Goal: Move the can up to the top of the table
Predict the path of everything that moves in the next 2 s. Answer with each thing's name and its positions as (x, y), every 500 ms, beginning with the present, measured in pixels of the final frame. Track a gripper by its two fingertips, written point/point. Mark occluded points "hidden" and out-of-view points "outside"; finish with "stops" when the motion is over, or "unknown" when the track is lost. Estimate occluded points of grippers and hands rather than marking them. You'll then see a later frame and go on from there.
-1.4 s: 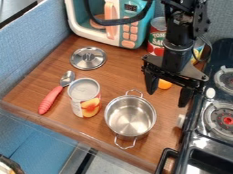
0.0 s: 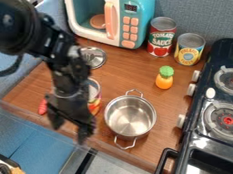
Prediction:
peach can: (85, 97) (85, 97) (94, 91) (103, 77) (112, 64)
black robot gripper: (56, 129)/(81, 144) (56, 117)/(79, 130) (69, 97)/(91, 109) (81, 81)/(101, 92) (92, 66)/(112, 75)

